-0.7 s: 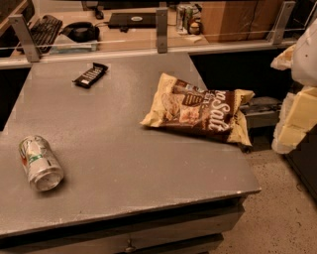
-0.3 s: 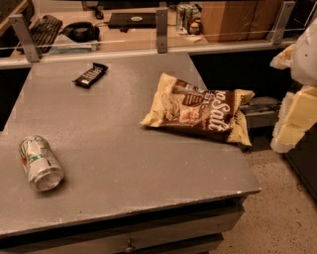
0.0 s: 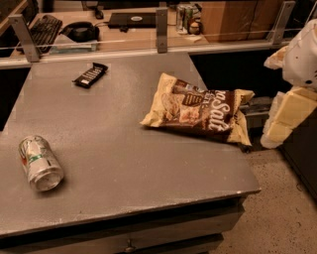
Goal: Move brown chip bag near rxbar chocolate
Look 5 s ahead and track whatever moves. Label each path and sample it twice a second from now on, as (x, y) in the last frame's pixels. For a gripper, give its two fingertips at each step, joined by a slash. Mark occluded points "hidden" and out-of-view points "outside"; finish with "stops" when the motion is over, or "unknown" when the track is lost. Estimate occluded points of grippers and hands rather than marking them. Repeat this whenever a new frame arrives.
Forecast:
brown chip bag: (198, 110) (198, 110) (197, 110) (196, 110) (195, 109) (198, 98) (196, 88) (183, 77) (158, 60) (140, 55) (136, 57)
robot gripper with yellow fingers: (266, 144)/(265, 64) (240, 137)/(245, 68) (223, 129)/(229, 75) (209, 120)/(215, 84) (196, 111)/(201, 93) (200, 91)/(203, 80) (199, 79)/(203, 69) (187, 69)/(190, 60) (161, 52)/(165, 43) (141, 48)/(145, 40) (136, 50)/(140, 42)

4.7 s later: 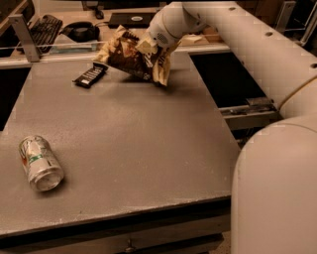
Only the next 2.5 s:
brown chip bag: (136, 56) (136, 58) (136, 59) (135, 61) (133, 63) (132, 63)
robot gripper with yellow fingers: (137, 49)/(140, 40) (136, 51)/(140, 43) (136, 54)/(139, 46) (134, 58)/(138, 45) (129, 63)/(146, 25) (143, 60)/(165, 10)

